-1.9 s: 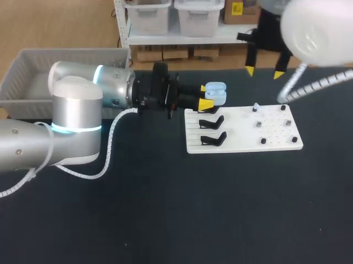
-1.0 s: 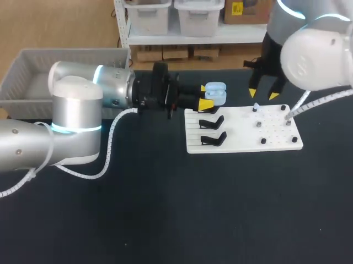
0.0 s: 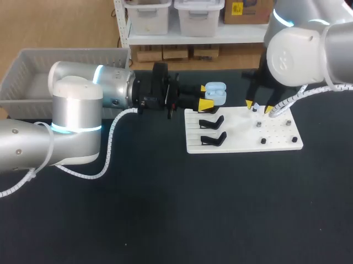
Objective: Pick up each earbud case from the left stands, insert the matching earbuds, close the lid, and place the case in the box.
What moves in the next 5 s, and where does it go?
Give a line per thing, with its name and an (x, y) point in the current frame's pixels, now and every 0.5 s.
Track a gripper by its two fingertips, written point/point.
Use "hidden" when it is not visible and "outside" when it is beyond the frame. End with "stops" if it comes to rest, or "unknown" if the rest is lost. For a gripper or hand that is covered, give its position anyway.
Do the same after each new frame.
light blue earbud: (256, 107) (256, 107) (256, 107) (256, 107) (257, 100) (259, 77) (243, 71) (227, 78) (221, 85) (217, 87) (215, 88)
robot's right gripper: (251, 108)/(265, 112) (252, 106)/(262, 110) (253, 107)/(262, 109) (254, 108)/(260, 110) (255, 101)/(261, 103) (259, 77)/(265, 79) (242, 67)/(249, 68) (223, 80)/(230, 80) (218, 87)/(225, 86) (214, 87)/(221, 87) (211, 89)/(218, 89)

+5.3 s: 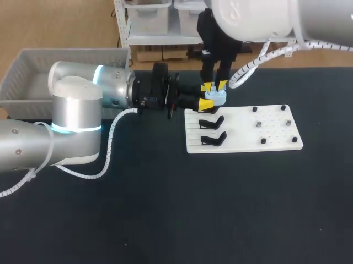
light blue earbud case: (216, 94) (216, 94) (216, 94) (216, 94) (216, 94) (216, 94) (216, 94) (216, 96) (171, 78) (126, 60) (90, 45)
robot's left gripper: (214, 95)/(213, 102) (214, 95)/(213, 102) (214, 95)/(213, 102) (214, 95)/(213, 102) (214, 95)/(213, 102) (214, 95)/(213, 102) (214, 95)/(213, 102) (214, 95)/(213, 102) (186, 75)/(186, 82) (112, 51)/(114, 56) (86, 45)/(89, 51)
robot's right gripper: (210, 90)/(217, 89) (209, 91)/(216, 91) (209, 91)/(215, 90) (200, 87)/(224, 85) (215, 58)/(250, 66) (218, 76)/(252, 83) (218, 83)/(253, 89) (217, 66)/(252, 72) (225, 60)/(264, 63) stops

